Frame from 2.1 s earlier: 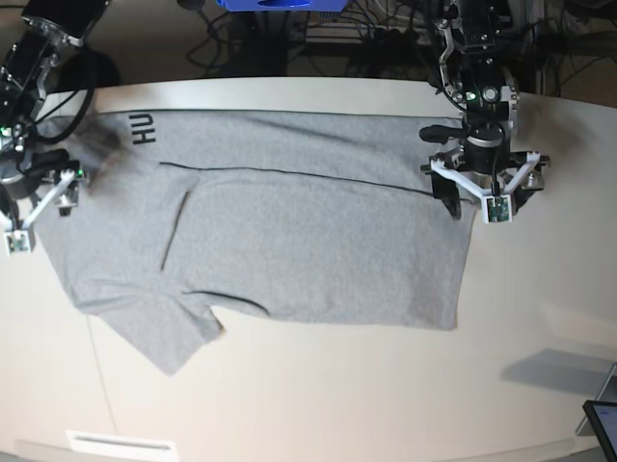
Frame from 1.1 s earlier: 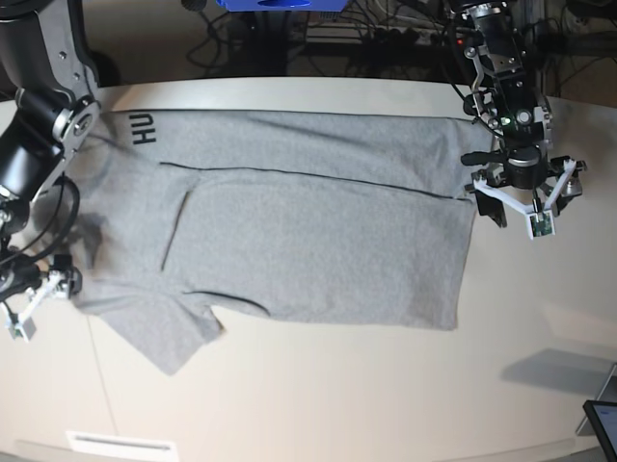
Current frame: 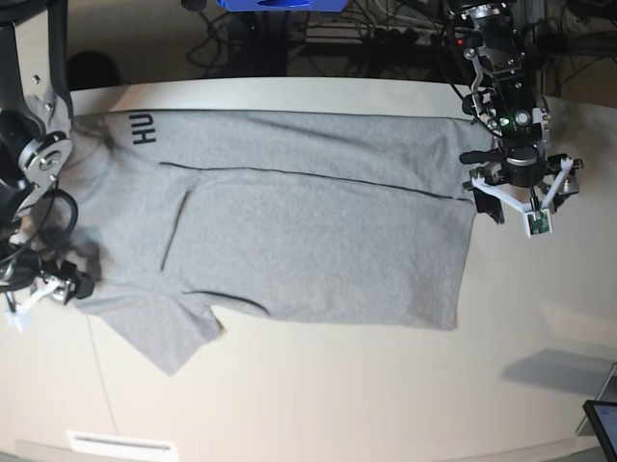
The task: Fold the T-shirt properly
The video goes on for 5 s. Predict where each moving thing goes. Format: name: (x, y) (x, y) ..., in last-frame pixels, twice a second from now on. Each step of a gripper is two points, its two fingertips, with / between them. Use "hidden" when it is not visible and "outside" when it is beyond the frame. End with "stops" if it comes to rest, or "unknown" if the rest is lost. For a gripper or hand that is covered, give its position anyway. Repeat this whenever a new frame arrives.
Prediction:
robot's left gripper: (540, 204)/(495, 213) (539, 210)/(495, 219) (533, 249)/(490, 261) (527, 279)/(496, 300) (495, 305)/(465, 325) (471, 310)/(440, 328) (445, 314)/(413, 331) (435, 311)/(419, 320) (436, 309)/(435, 309) (440, 313)/(439, 314) (443, 314)/(442, 314)
robot's right gripper: (90, 287)/(64, 273) (85, 277)/(75, 272) (81, 272)/(81, 271) (82, 271)/(81, 271) (82, 272)/(81, 272) (82, 273)/(81, 272) (82, 273)/(81, 272) (82, 273)/(81, 272) (82, 273)/(81, 272) (83, 272)/(82, 272) (92, 280)/(91, 280)

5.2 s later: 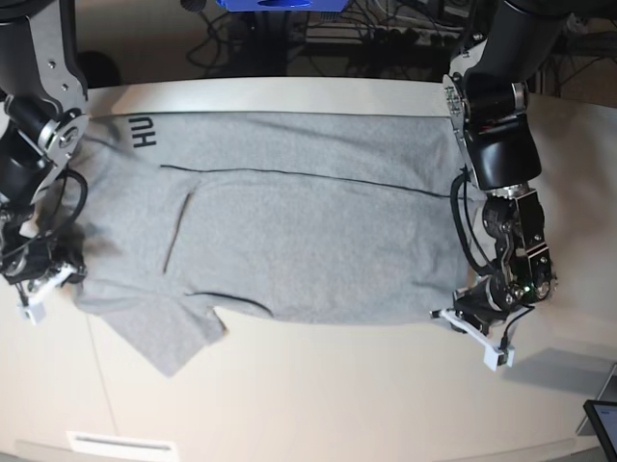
grey T-shirt: (254, 223) (252, 220) (247, 213) (244, 208) (244, 207) (244, 209) (242, 210) (240, 209) (239, 197) (238, 184) (237, 177)
robot's left gripper: (448, 319)/(447, 319) (444, 297)/(442, 297) (436, 287)/(434, 287) (445, 282)/(443, 282) (452, 296)/(451, 296) (454, 303)/(452, 303) (454, 308)/(452, 308) (451, 296)/(449, 295) (462, 278)/(460, 278) (464, 254)/(463, 254) (452, 221)/(450, 221)
robot's right gripper: (81, 274)/(79, 274) (69, 271)/(68, 271) (51, 262)/(49, 262) (40, 262)/(39, 262) (54, 266)/(53, 266) (45, 266)/(44, 266) (43, 269)/(41, 269) (38, 267)/(36, 267) (28, 249)/(26, 249) (27, 212)/(25, 212) (31, 182)/(29, 182)

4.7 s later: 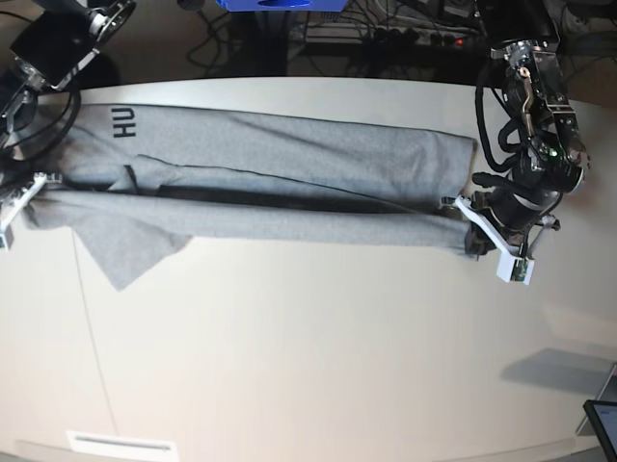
robot's left gripper: (465, 243)/(464, 242) (452, 215)/(450, 215) (461, 209)/(460, 208) (476, 209)/(450, 201) (501, 217)/(473, 211) (496, 225)/(469, 219) (486, 239)/(458, 234) (459, 233)/(431, 228) (426, 218)/(399, 209) (456, 217)/(429, 211) (457, 219)/(429, 213)
robot's right gripper: (25, 197)/(23, 197) (34, 176)/(33, 176) (29, 170)/(27, 170) (38, 170)/(18, 169) (25, 159)/(2, 155) (25, 164)/outside outside (58, 243)/(12, 247) (121, 262)/(80, 272) (124, 260)/(87, 264) (137, 259)/(108, 262)

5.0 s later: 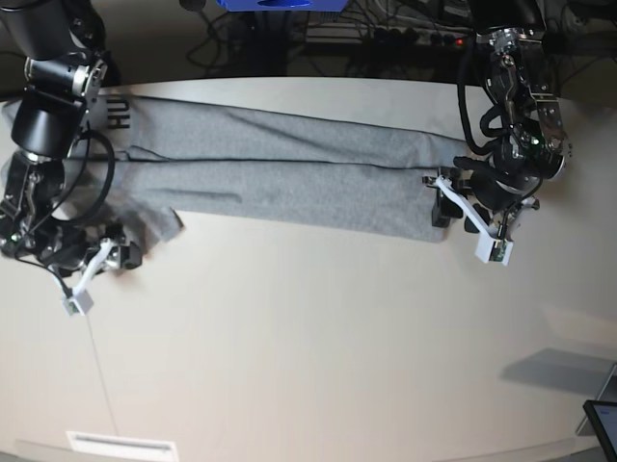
robot's left gripper: (457, 219)/(429, 213) (456, 222)/(429, 216) (458, 224)/(430, 218) (458, 232)/(431, 227) (458, 231)/(431, 226) (457, 227)/(431, 223) (457, 231)/(430, 227) (457, 230)/(430, 226) (457, 230)/(430, 226) (462, 232)/(435, 228) (497, 219)/(467, 220)
robot's right gripper: (137, 259)/(108, 262) (123, 255)/(123, 255) (113, 262)/(112, 262) (94, 218)/(93, 218) (116, 178)/(115, 178) (114, 142)/(113, 142) (113, 132)/(112, 132) (114, 123)/(113, 123) (120, 121)/(104, 126) (61, 161)/(44, 164) (63, 167)/(46, 171)

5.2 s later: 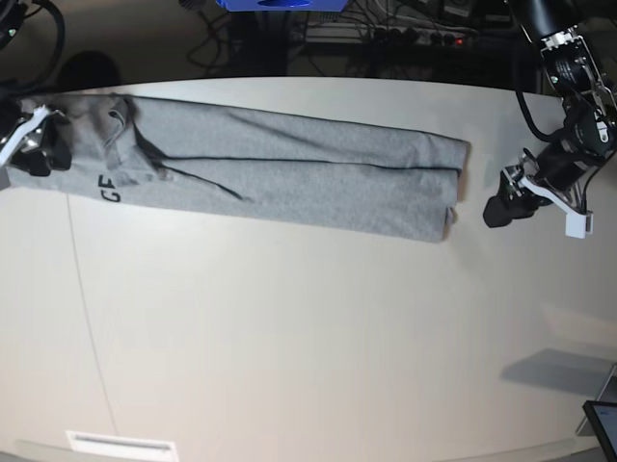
grey T-shirt: (233, 163) (233, 163) (233, 163) (233, 163) (233, 163) (233, 164) (228, 165) (204, 166) (180, 164) (170, 164) (167, 163)
robot's left gripper: (504, 213)/(483, 217) (471, 201)/(461, 211) (446, 202)/(436, 213) (420, 199)/(408, 207) (417, 203)/(416, 204) (414, 215)/(412, 216) (408, 222)/(407, 222) (341, 217)/(339, 217) (266, 203)/(264, 203) (237, 208)/(235, 208) (201, 198)/(199, 198)
robot's right gripper: (63, 167)/(46, 171) (66, 158)/(49, 163) (68, 154)/(51, 159) (114, 158)/(96, 165) (133, 154)/(116, 162) (149, 152)/(141, 155) (146, 150)/(146, 150) stops

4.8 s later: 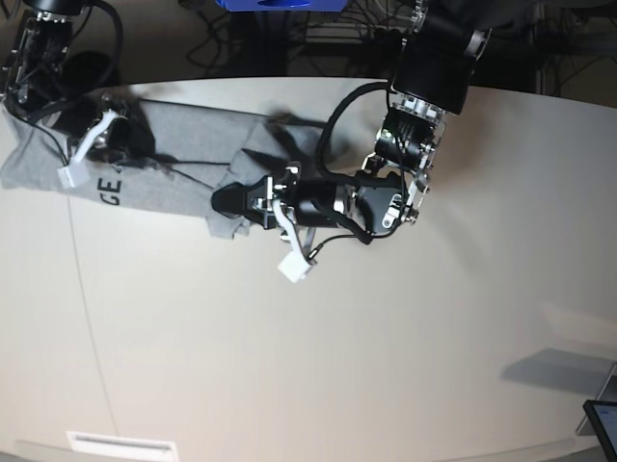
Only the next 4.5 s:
robot's left gripper: (219, 198)/(217, 198) (205, 191)/(203, 191) (192, 195)/(189, 195) (196, 204)/(194, 203) (198, 206)/(196, 206) (186, 208)/(179, 207) (169, 231)/(160, 228) (222, 215)/(213, 210) (205, 185)/(205, 185) (230, 162)/(230, 161)

